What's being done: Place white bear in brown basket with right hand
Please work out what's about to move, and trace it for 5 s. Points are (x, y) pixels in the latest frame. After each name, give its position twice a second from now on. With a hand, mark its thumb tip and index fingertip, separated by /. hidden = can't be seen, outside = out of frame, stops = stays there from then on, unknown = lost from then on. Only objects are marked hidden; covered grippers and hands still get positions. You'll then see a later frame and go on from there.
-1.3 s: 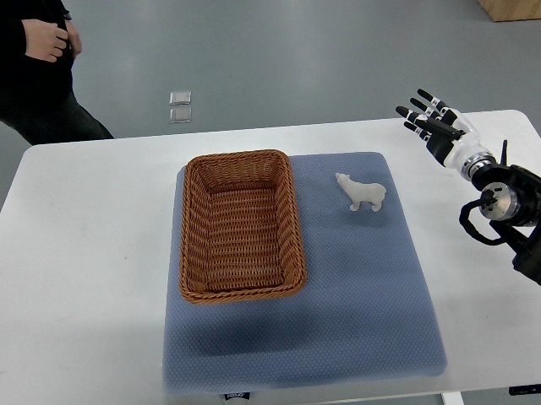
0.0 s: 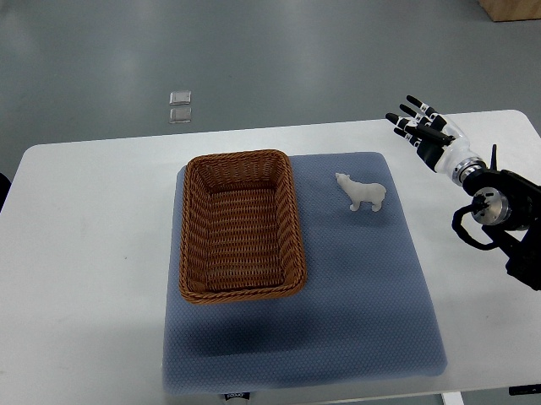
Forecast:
white toy bear: (362, 192) (362, 192) (362, 192) (362, 192) (362, 192) (362, 192) (362, 192) (362, 196) (355, 178) (301, 164) (286, 201)
black and white robot hand: (407, 130)/(387, 116) (403, 130)/(383, 117) (395, 137)/(374, 127) (389, 162)/(368, 137) (384, 188)/(362, 147) (380, 211)/(358, 160) (372, 218)/(352, 174) (374, 211)/(358, 183) (368, 189)/(357, 165) (317, 172)/(302, 145) (299, 190)/(265, 158)

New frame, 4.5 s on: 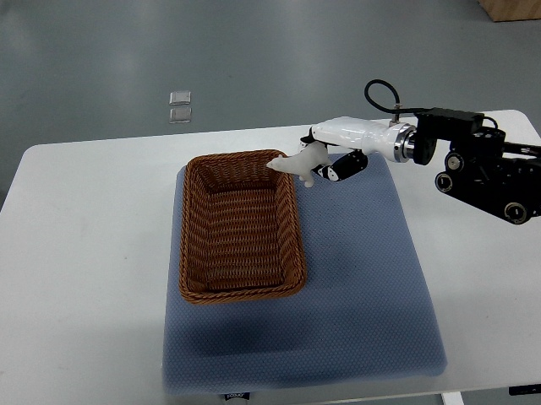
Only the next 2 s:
white toy bear: (302, 163) (287, 200) (274, 227) (270, 215) (270, 215)
black and white robot hand: (318, 171)/(303, 144) (300, 190)/(266, 157) (289, 193)/(246, 152) (322, 138)/(302, 94) (396, 115)/(384, 110)

